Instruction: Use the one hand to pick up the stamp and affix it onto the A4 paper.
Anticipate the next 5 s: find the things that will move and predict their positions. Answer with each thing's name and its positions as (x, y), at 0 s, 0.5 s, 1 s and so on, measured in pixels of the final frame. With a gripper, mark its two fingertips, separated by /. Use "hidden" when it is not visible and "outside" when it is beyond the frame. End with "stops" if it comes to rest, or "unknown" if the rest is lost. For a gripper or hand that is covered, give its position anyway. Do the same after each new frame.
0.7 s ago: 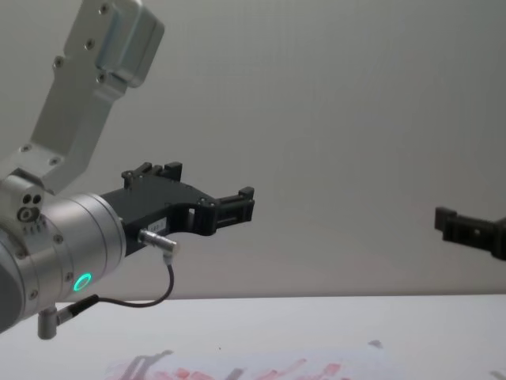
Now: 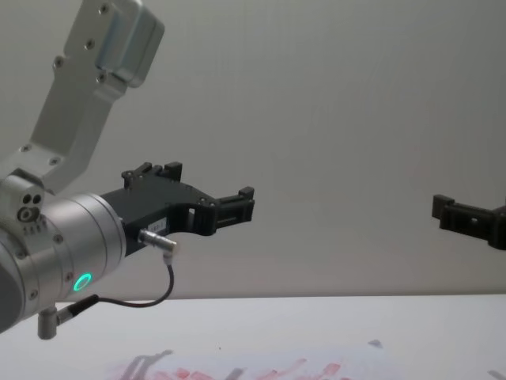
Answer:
wooden stamp: hidden hidden hidden hidden hidden hidden hidden hidden (498, 342) (434, 320) (375, 349)
right gripper: (440, 206)/(504, 196) (468, 234)/(504, 223) (497, 261)/(504, 249) outside outside outside outside outside (490, 343)/(504, 333) (425, 319)/(448, 310) (365, 351)/(390, 342)

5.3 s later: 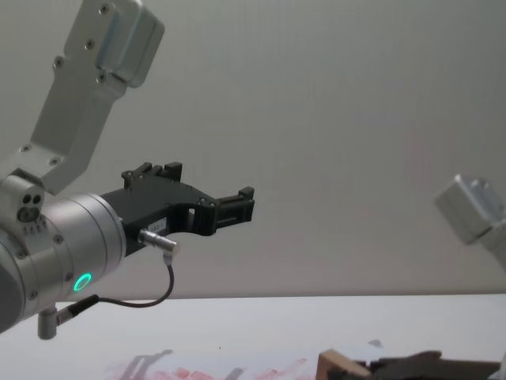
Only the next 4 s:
wooden stamp: (342, 374) (332, 376) (334, 364) (383, 293) hidden hidden hidden hidden hidden
right gripper: (333, 378)/(358, 370) (328, 378)/(352, 375) (332, 365)/(356, 364) (376, 290)/(402, 286) outside outside outside outside outside

